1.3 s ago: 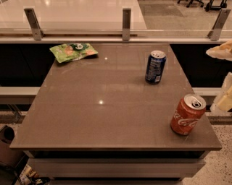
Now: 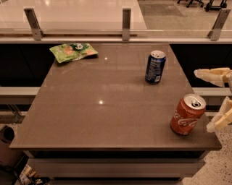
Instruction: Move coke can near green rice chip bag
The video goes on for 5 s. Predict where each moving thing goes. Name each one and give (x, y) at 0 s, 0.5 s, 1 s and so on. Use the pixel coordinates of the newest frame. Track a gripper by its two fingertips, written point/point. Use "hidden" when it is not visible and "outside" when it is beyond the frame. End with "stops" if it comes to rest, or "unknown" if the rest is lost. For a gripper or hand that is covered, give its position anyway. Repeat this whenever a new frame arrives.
red coke can: (188, 115) (188, 115) (188, 115) (188, 115) (187, 114) (187, 112) (185, 107) (184, 102) (180, 90) (176, 75) (173, 60)
robot gripper with yellow fingers: (195, 73)/(209, 129) (191, 78)/(204, 132) (186, 82)/(198, 135) (182, 87)/(192, 135) (179, 93)/(185, 126) (177, 95)/(180, 119) (176, 91)/(179, 113) (174, 87)/(177, 108) (172, 76)/(173, 96) (168, 60)/(168, 79) (165, 45)/(164, 63)

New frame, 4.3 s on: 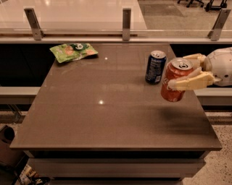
red coke can: (177, 79) (174, 65) (167, 51) (155, 38) (149, 34) (145, 34) (136, 34) (125, 33) (115, 37) (107, 43) (99, 48)
robot gripper with yellow fingers: (169, 65)/(170, 85) (166, 50)/(165, 69) (159, 37)/(157, 54) (148, 25)/(144, 41) (142, 21)/(137, 36) (138, 22)/(132, 36) (129, 22)/(123, 35) (119, 23)/(113, 35) (109, 27)/(103, 38) (101, 33)/(95, 43) (94, 39)/(87, 47)

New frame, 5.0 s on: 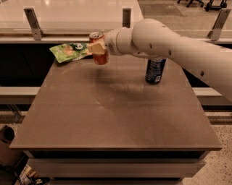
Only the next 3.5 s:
red coke can: (99, 48) (92, 51) (88, 53) (85, 54) (82, 55) stops
robot gripper with yellow fingers: (94, 39)/(87, 47) (87, 41)/(81, 50) (83, 43)/(77, 52) (80, 45)/(74, 53) (76, 46)/(70, 54) (76, 46)/(70, 54) (76, 46)/(69, 54) (76, 45)/(70, 56)

